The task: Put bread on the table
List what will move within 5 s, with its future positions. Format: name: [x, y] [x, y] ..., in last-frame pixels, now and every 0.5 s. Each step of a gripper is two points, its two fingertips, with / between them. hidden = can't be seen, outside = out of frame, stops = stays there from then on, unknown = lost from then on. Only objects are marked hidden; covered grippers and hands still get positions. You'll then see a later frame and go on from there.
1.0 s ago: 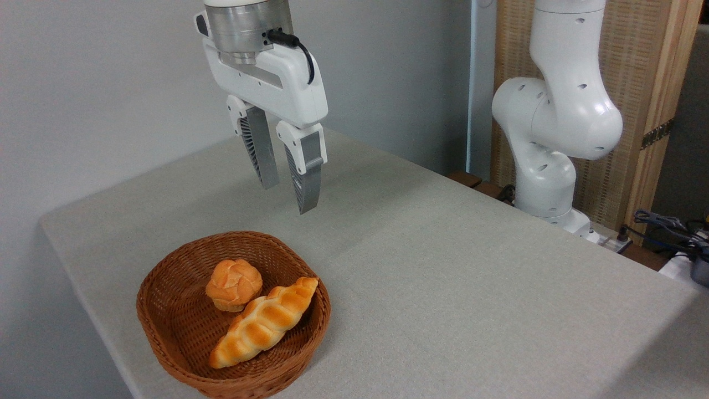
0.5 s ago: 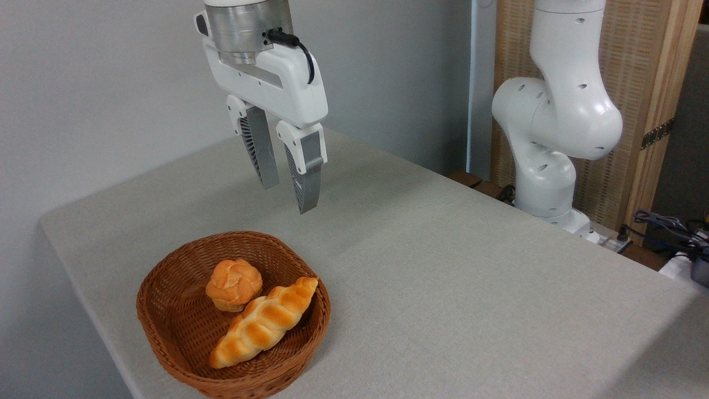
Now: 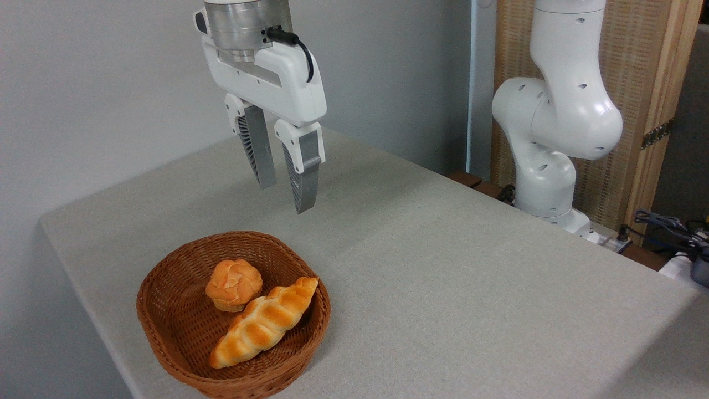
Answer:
long twisted bread: [264, 323] [264, 323] [264, 323] [264, 323] [264, 323] [263, 323] [261, 322] [253, 311] [266, 266] [313, 212] [342, 200]
robot gripper: [268, 186]/[305, 211] [249, 202]/[285, 228] [251, 241]/[286, 268] [255, 283]/[287, 313] [248, 305]/[278, 336] [249, 310]/[273, 336] [249, 313]/[267, 334] [240, 303]/[253, 319] [254, 257]/[266, 270] [300, 207]/[312, 217] [329, 198]/[339, 207]

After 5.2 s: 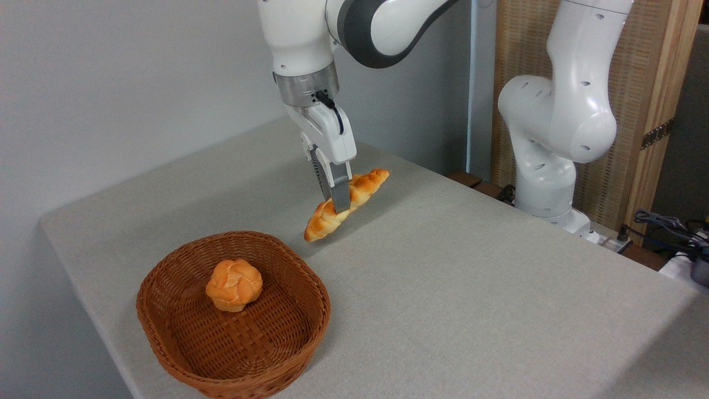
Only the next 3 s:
long twisted bread: [346, 204] [351, 225] [352, 231] stops
robot gripper: [332, 202]/[342, 211] [328, 198]/[345, 216] [307, 181]/[328, 205] [280, 168]/[306, 192] [263, 172]/[295, 194] [261, 176]/[296, 199] [267, 176]/[301, 199]

